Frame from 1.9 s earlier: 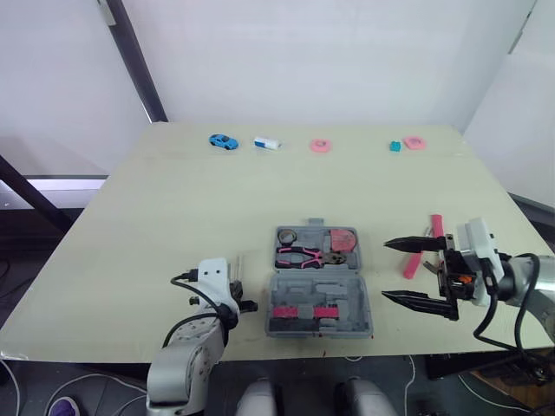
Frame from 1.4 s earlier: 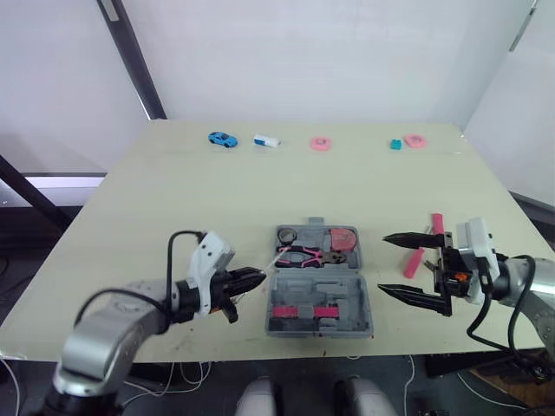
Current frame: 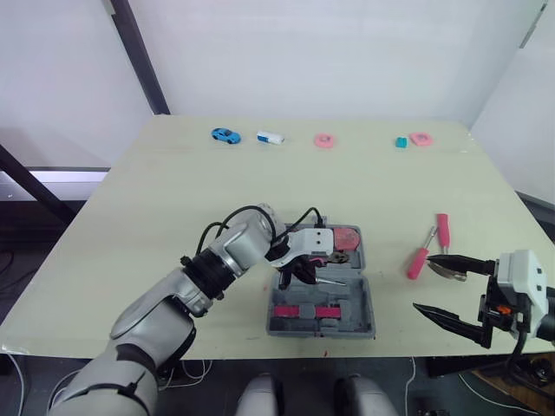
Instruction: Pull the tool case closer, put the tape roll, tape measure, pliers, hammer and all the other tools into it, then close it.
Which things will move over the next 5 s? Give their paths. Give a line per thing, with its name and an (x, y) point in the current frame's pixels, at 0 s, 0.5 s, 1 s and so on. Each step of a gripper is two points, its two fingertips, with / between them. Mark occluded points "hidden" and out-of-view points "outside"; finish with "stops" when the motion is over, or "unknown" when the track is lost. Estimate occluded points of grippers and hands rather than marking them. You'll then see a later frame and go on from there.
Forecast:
grey tool case: (320, 282) (320, 282) (320, 280) (319, 276) (320, 273) (322, 270) (320, 271) stops
pink and black pliers: (312, 257) (312, 257) (312, 255) (313, 251) (315, 249) (317, 246) (314, 247) stops
pink bit holder: (307, 311) (307, 310) (306, 308) (305, 303) (306, 300) (307, 296) (306, 297) stops
left gripper: (315, 278)/(314, 283) (311, 277)/(310, 283) (311, 276)/(310, 281) (309, 272)/(308, 277) (310, 264)/(310, 269) (310, 257)/(311, 260) (310, 269)/(310, 272) (300, 252)/(302, 256) (232, 275)/(250, 283) (195, 282)/(222, 294) (225, 259)/(247, 280)
right gripper: (427, 257)/(413, 303) (427, 257)/(412, 302) (425, 256)/(411, 301) (423, 257)/(408, 302) (420, 258)/(405, 303) (417, 258)/(402, 303) (416, 260)/(401, 305) (408, 250)/(388, 288) (442, 273)/(420, 303) (468, 280)/(442, 303) (466, 258)/(440, 269)

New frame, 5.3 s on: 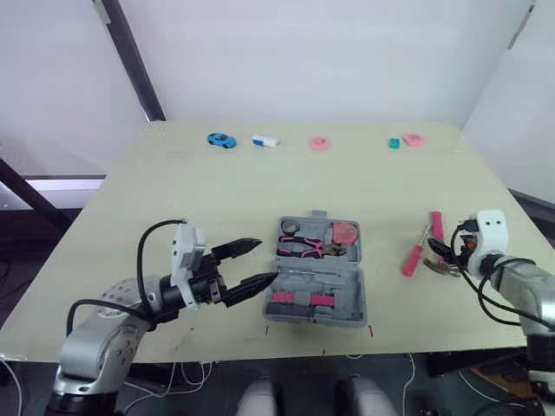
pink-handled hammer: (439, 246) (437, 246) (439, 257) (442, 267) (429, 276) (399, 280) (397, 283) (396, 283) (379, 278) (345, 276) (323, 286)
left gripper: (262, 241)/(278, 273) (277, 240)/(290, 277) (271, 245)/(283, 284) (266, 251)/(276, 290) (260, 259)/(266, 300) (251, 270)/(250, 314) (239, 273)/(237, 317) (240, 271)/(239, 314) (233, 268)/(233, 310) (211, 266)/(210, 306) (199, 263)/(197, 303)
right gripper: (452, 240)/(428, 240) (442, 252)/(424, 250) (446, 265)/(431, 264) (450, 278)/(439, 278) (438, 287)/(430, 289) (410, 290)/(400, 293) (412, 290)/(393, 295) (408, 291)/(396, 294) (390, 284)/(385, 289) (362, 277)/(359, 285) (343, 283)/(342, 289)

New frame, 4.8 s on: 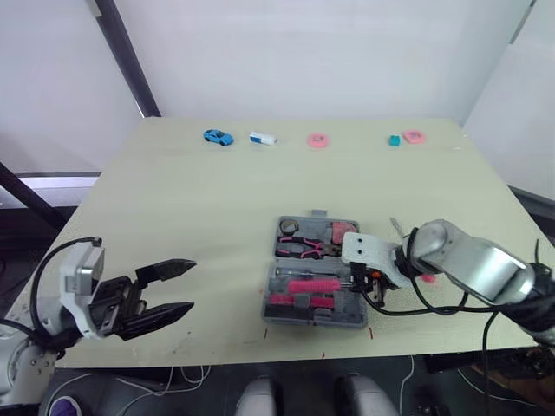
pink-handled hammer: (331, 285) (310, 287) (308, 287) stops
left gripper: (197, 263)/(194, 303) (203, 263)/(200, 302) (203, 260)/(203, 302) (204, 258)/(207, 301) (204, 257)/(209, 300) (205, 259)/(210, 300) (206, 261)/(211, 301) (205, 261)/(218, 290) (199, 269)/(221, 289) (188, 293)/(211, 313) (219, 264)/(234, 293)
right gripper: (351, 283)/(349, 289) (330, 283)/(330, 289) (324, 284)/(323, 290) (318, 284)/(317, 290) (312, 284)/(311, 290) (304, 282)/(304, 287) (297, 280)/(297, 284) (321, 264)/(319, 273) (363, 258)/(354, 273) (445, 280)/(420, 300) (425, 245)/(399, 258)

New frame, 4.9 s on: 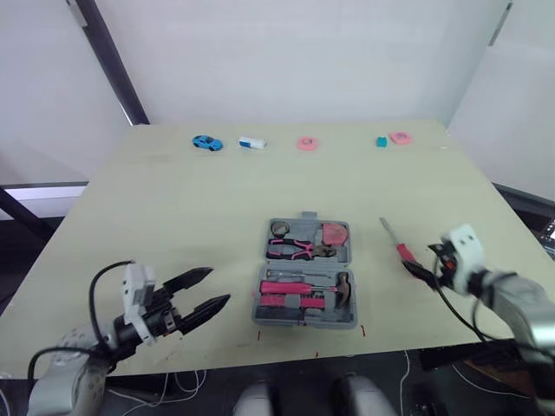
pink-handled screwdriver: (404, 251) (411, 255) (411, 269) (408, 277) (404, 284) (401, 291) (402, 294) (404, 291) (410, 279) (410, 268) (405, 292)
left gripper: (213, 269)/(231, 295) (239, 247)/(246, 288) (241, 246)/(248, 286) (243, 249)/(250, 288) (244, 253)/(251, 292) (245, 257)/(253, 296) (245, 259)/(253, 298) (246, 263)/(254, 302) (246, 260)/(255, 301) stops
right gripper: (428, 246)/(401, 261) (409, 242)/(388, 246) (411, 261)/(401, 263) (406, 261)/(401, 274) (399, 258)/(399, 282) (392, 254)/(396, 290) (385, 268)/(412, 298) (388, 293)/(418, 302) (402, 282)/(408, 287) (402, 257)/(395, 264) (402, 279)/(394, 283)

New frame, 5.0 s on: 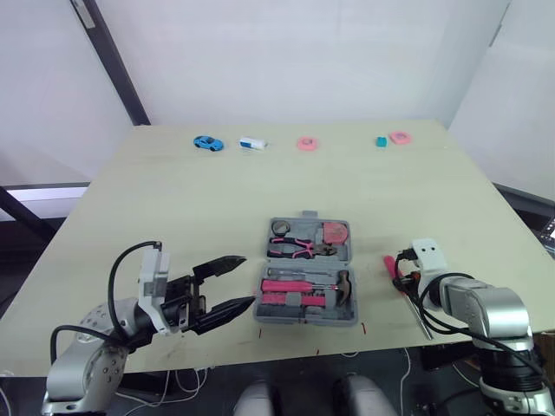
pink-handled screwdriver: (405, 292) (405, 289) (403, 288) (387, 291) (349, 300) (310, 310) (301, 312) stops
left gripper: (247, 258)/(256, 297) (244, 263)/(245, 308) (245, 258)/(247, 302) (242, 258)/(243, 301) (230, 266)/(229, 309) (218, 274)/(216, 317) (217, 276)/(214, 318) (215, 280)/(213, 323) stops
right gripper: (402, 279)/(394, 283) (412, 284)/(382, 288) (406, 284)/(390, 287) (387, 287)/(380, 291) (347, 297)/(343, 302) (307, 307)/(306, 313) (294, 309)/(293, 315) (288, 306)/(287, 322) (291, 297)/(289, 309) (292, 300)/(290, 307) (292, 307)/(291, 310)

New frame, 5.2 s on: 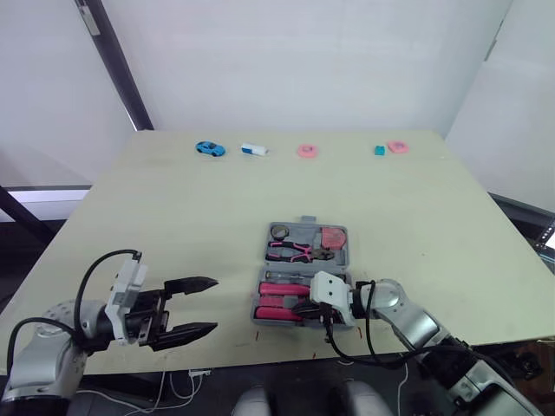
grey tool case: (304, 276) (309, 274) (310, 274) (311, 274) (311, 274) (312, 273) (311, 275) (312, 281) (310, 286) (309, 290) (309, 291)
clear tester screwdriver: (296, 277) (300, 275) (301, 275) (303, 275) (303, 274) (303, 273) (302, 276) (302, 284) (300, 289) (299, 294) (298, 295)
pink-handled hammer: (303, 291) (307, 289) (308, 289) (310, 289) (310, 289) (310, 288) (310, 291) (311, 297) (310, 302) (308, 307) (308, 309)
pink-handled screwdriver: (298, 315) (302, 315) (303, 314) (304, 314) (304, 315) (305, 314) (307, 318) (311, 326) (310, 333) (308, 338) (306, 340)
pink and black pliers: (299, 252) (304, 250) (304, 250) (306, 249) (307, 249) (307, 248) (303, 252) (301, 258) (299, 262) (298, 266) (298, 267)
black tape roll: (279, 232) (283, 230) (284, 229) (286, 228) (286, 227) (286, 227) (281, 231) (275, 237) (273, 242) stops
pink bit holder: (290, 302) (294, 302) (295, 300) (297, 301) (297, 302) (297, 300) (298, 304) (301, 312) (299, 319) (298, 324) (297, 326)
left gripper: (219, 283)/(218, 324) (220, 269)/(233, 295) (195, 281)/(215, 303) (220, 261)/(233, 276) (263, 255)/(263, 257) (274, 259)/(274, 262) (272, 265)/(272, 268) (270, 274)/(270, 277) (268, 279)/(268, 282) stops
right gripper: (292, 309)/(291, 312) (330, 268)/(330, 272) (440, 288)/(421, 313) (401, 263)/(389, 283) (378, 271)/(378, 275) (359, 267)/(359, 271) (351, 264)/(351, 268) (350, 265)/(350, 269) (349, 271)/(349, 274) (348, 275)/(348, 278) (349, 277)/(349, 281)

